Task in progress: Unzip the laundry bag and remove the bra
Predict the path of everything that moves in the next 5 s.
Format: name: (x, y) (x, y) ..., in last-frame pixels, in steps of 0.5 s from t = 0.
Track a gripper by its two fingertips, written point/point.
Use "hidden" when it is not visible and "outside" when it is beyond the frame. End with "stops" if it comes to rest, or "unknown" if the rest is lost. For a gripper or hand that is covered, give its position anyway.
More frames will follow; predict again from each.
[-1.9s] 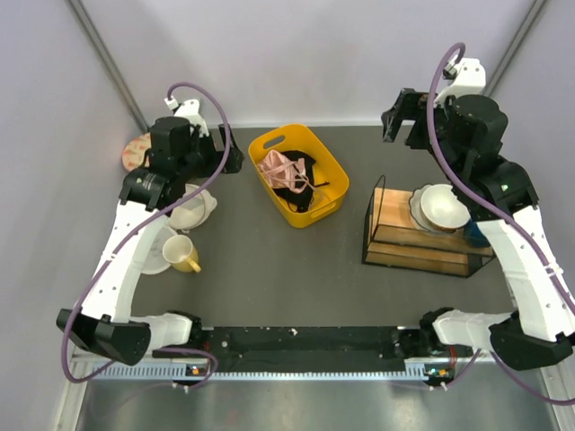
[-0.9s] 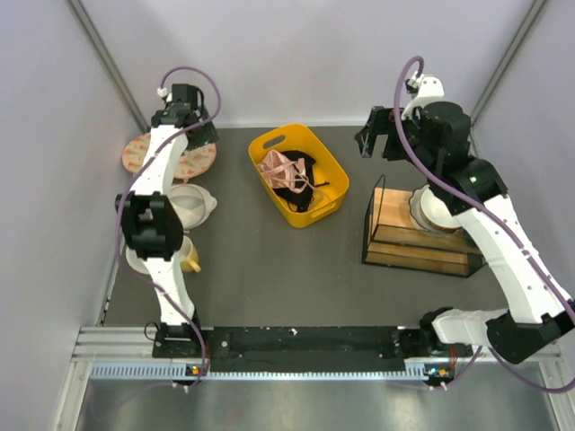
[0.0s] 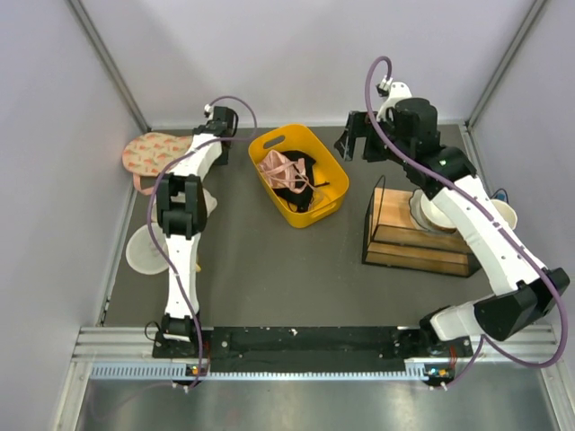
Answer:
pink floral laundry bag: (170, 156) (170, 156) (220, 112) (225, 171) (226, 224) (300, 269) (303, 270) (308, 270) (284, 247) (276, 238) (284, 238)
robot's left gripper: (194, 162)/(211, 164) (200, 152)/(200, 152) (167, 84)/(167, 84) (207, 151)/(207, 151) (211, 209)/(211, 209) (262, 217)/(293, 223) (240, 243)/(268, 240) (262, 244)/(262, 244) (248, 213)/(248, 213) (257, 213)/(257, 213) (266, 209)/(266, 209)
robot's right gripper: (336, 145)/(367, 142) (329, 145)/(359, 142) (334, 146)/(364, 143) (348, 156)/(380, 153) (353, 169)/(385, 166) (357, 171)/(389, 169) (357, 175)/(389, 173) (353, 179)/(384, 176) (302, 237)/(326, 218) (295, 235)/(314, 209) (297, 219)/(314, 187)

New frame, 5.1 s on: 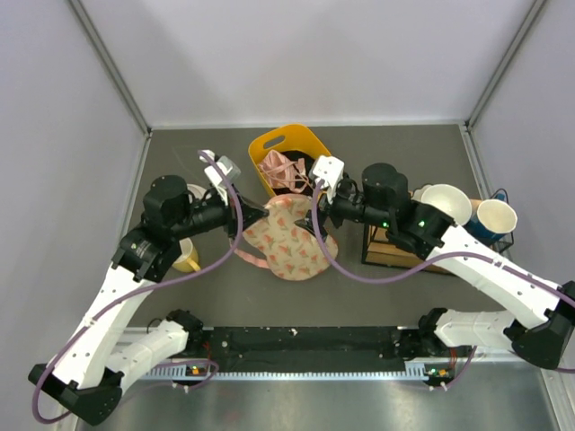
pink floral laundry bag: (287, 238) (284, 241) (287, 226) (288, 218) (291, 215) (287, 213) (284, 222) (274, 232) (281, 249) stops
robot's left gripper: (268, 211)/(268, 211) (269, 211)/(269, 211) (239, 173)/(267, 186) (241, 184)/(269, 194) (276, 209)/(295, 225) (291, 205)/(315, 221) (304, 206)/(304, 206) (284, 211)/(284, 211) (289, 231)/(289, 231) stops
robot's right gripper: (296, 220)/(312, 186) (295, 212)/(295, 211) (309, 192)/(309, 192) (314, 188)/(315, 188) (317, 187)/(318, 187) (314, 180)/(315, 180) (312, 182)/(313, 182) (299, 183)/(324, 179) (316, 210)/(327, 201) (298, 223)/(308, 215) (304, 215)/(304, 215)

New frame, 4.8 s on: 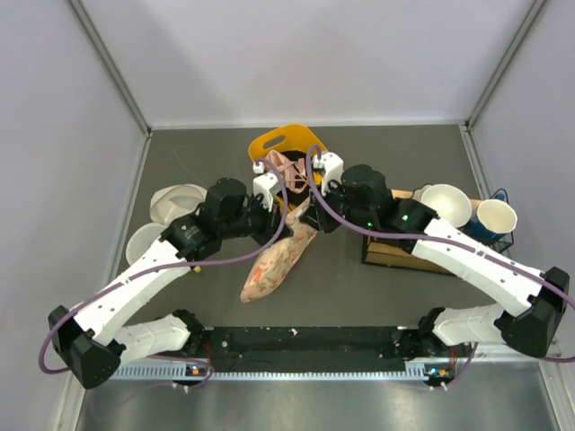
pink floral laundry bag: (279, 253) (281, 251) (284, 254) (295, 250) (298, 249) (299, 235) (305, 233) (307, 236) (306, 238) (300, 240) (296, 238)
robot's left gripper: (292, 232)/(292, 232) (291, 229)/(291, 229) (293, 240)/(293, 241) (296, 214)/(311, 231) (310, 219)/(310, 219) (298, 215)/(298, 215) (286, 214)/(292, 223) (297, 198)/(312, 215) (320, 206)/(320, 206) (303, 211)/(303, 211) (282, 221)/(282, 221)
robot's right gripper: (301, 217)/(302, 217) (314, 210)/(315, 210) (318, 218)/(318, 218) (312, 218)/(313, 218) (314, 219)/(315, 219) (328, 208)/(328, 207) (330, 208)/(330, 208) (321, 213)/(321, 213) (322, 211)/(323, 211) (319, 215)/(319, 214) (313, 216)/(313, 216)

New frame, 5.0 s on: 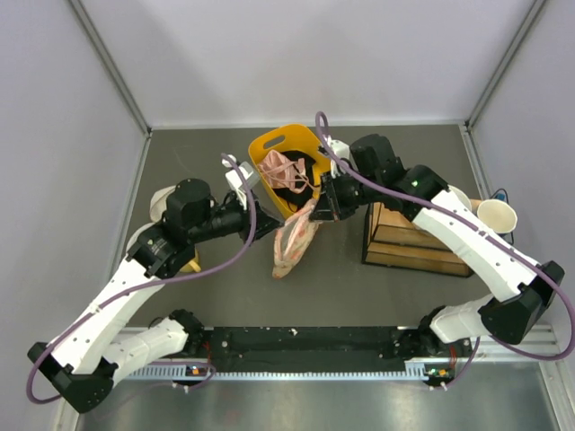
robot's left gripper: (282, 221)/(284, 222) (297, 208)/(312, 222) (316, 210)/(316, 210) (307, 215)/(307, 215) (306, 220)/(306, 220) (305, 220)/(305, 220) (305, 221)/(305, 221) (306, 222)/(306, 222) (306, 224)/(306, 224) (296, 231)/(296, 231) (276, 226)/(276, 226)
robot's right gripper: (313, 216)/(313, 216) (320, 210)/(320, 210) (322, 213)/(325, 211) (330, 201)/(344, 193) (318, 217)/(326, 209) (316, 215)/(320, 211) (319, 215)/(321, 213) (322, 212)/(322, 212) (332, 213)/(332, 213) (334, 226)/(334, 226) (337, 221)/(337, 221)

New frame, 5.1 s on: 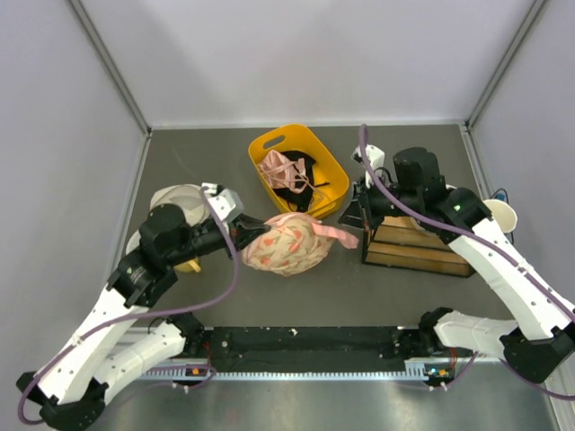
pink floral laundry bag: (289, 243) (263, 216) (278, 238) (278, 245) (284, 237) (298, 239) (300, 249) (302, 246) (298, 239) (307, 223) (303, 226)
robot's left gripper: (269, 225)/(269, 225) (255, 201)/(255, 201) (268, 214)/(268, 214) (273, 224)/(273, 224) (271, 223)/(273, 228) (255, 201)/(275, 229) (282, 206)/(299, 229) (293, 223)/(299, 232) (289, 237)/(289, 237) (280, 231)/(280, 231) (279, 232)/(279, 232)
robot's right gripper: (338, 219)/(338, 219) (336, 226)/(336, 225) (327, 224)/(340, 203) (309, 242)/(310, 210) (310, 225)/(310, 225) (323, 232)/(323, 232) (324, 240)/(324, 240) (327, 237)/(327, 237) (326, 247)/(343, 214) (319, 237)/(328, 216) (302, 242)/(308, 229)

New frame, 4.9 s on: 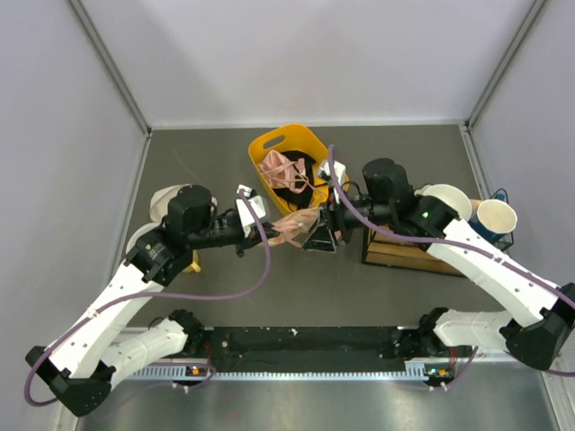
pink floral laundry bag: (304, 226) (301, 227) (302, 226) (301, 226) (300, 227) (300, 227) (300, 227) (294, 227) (291, 226) (292, 235) (297, 259)
robot's left gripper: (279, 232)/(279, 232) (278, 233)/(278, 233) (277, 233)/(277, 233) (276, 233)/(276, 233) (276, 234)/(276, 234) (276, 234)/(276, 234) (277, 233)/(277, 233) (273, 234)/(273, 234) (258, 234)/(258, 234) (257, 244)/(257, 244) (257, 237)/(275, 264)
robot's right gripper: (303, 245)/(309, 231) (298, 234)/(303, 224) (302, 245)/(308, 235) (298, 241)/(299, 232) (296, 239)/(297, 231) (298, 231)/(299, 228) (299, 230)/(299, 230) (305, 226)/(305, 226) (328, 218)/(328, 218) (330, 225)/(330, 225) (320, 239)/(320, 239)

